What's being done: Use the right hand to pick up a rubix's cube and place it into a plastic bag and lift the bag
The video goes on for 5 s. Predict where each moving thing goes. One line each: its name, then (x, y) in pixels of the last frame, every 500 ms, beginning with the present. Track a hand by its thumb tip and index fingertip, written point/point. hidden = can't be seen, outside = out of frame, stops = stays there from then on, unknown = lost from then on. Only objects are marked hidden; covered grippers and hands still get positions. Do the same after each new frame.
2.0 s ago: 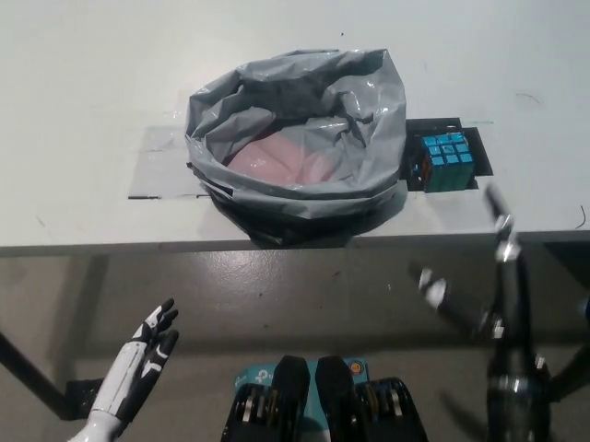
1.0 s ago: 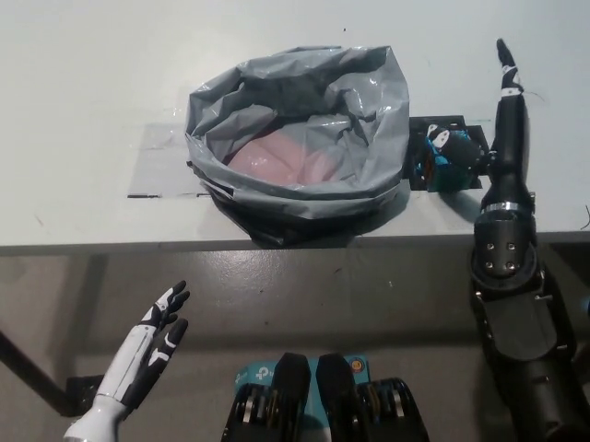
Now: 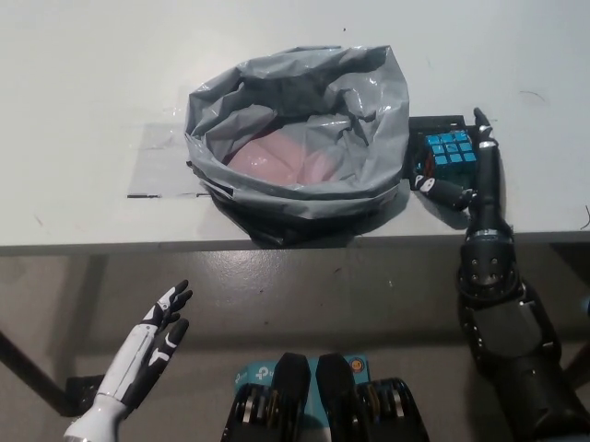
Rubik's cube: (449, 161) (449, 161) (476, 147) (492, 114) hidden (265, 12) (250, 40) (257, 75) (258, 165) stops
right hand: (412, 177)/(477, 109) (413, 179)/(474, 115) (448, 139)/(482, 122) (469, 114)/(507, 86) (444, 36)/(487, 26) (317, 15)/(368, 0) (227, 61)/(276, 0) (245, 97)/(266, 9) (208, 85)/(265, 0) (331, 24)/(408, 0) (364, 48)/(437, 0)

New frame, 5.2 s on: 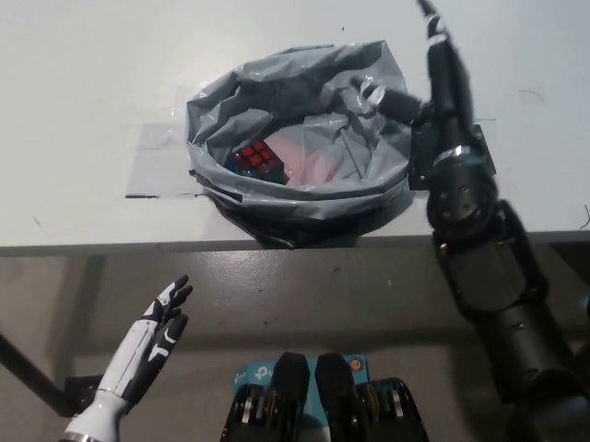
Rubik's cube: (258, 165) (258, 165) (278, 165) (311, 161) (329, 129) (307, 75) hidden hidden hidden hidden hidden
grey and black plastic bag: (300, 145) (310, 147) (325, 146) (345, 115) (352, 73) (341, 15) (344, 0) (271, 0) (251, 47) (275, 91) (303, 107)
left hand: (185, 315)/(186, 276) (186, 315)/(187, 276) (186, 315)/(187, 276) (186, 313)/(187, 275) (186, 311)/(188, 272) (187, 312)/(189, 274) (187, 312)/(189, 274) (189, 309)/(190, 269) (192, 306)/(193, 264) (197, 303)/(196, 262) (202, 301)/(197, 260)
right hand: (354, 80)/(419, 0) (338, 135)/(398, 71) (393, 140)/(441, 91) (433, 65)/(462, 46) (434, 0)/(467, 0) (442, 0)/(475, 0) outside outside (319, 0)/(338, 0) (335, 22)/(360, 21) (375, 43)/(412, 40)

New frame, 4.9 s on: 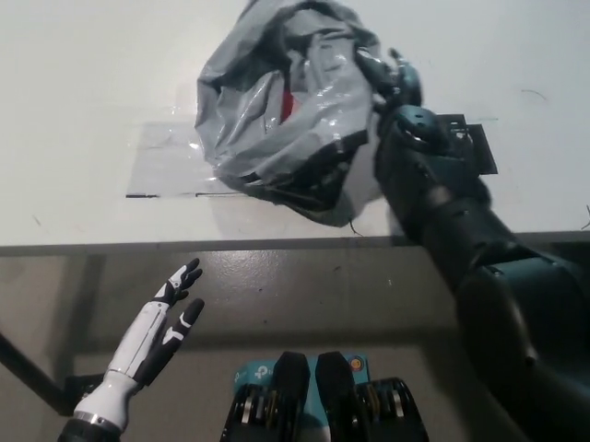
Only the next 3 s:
Rubik's cube: hidden (308, 139) (320, 136) stops
grey and black plastic bag: (289, 108) (355, 103) (376, 109) stops
left hand: (201, 300)/(197, 260) (204, 303)/(198, 262) (203, 304)/(199, 264) (203, 301)/(200, 262) (204, 295)/(201, 256) (207, 287)/(203, 248) (207, 321)/(205, 282)
right hand: (357, 51)/(390, 50) (447, 13)/(498, 0) (450, 0)/(524, 0) (452, 0)/(548, 0) (452, 105)/(546, 73) (446, 280)/(519, 196) (429, 353)/(485, 268)

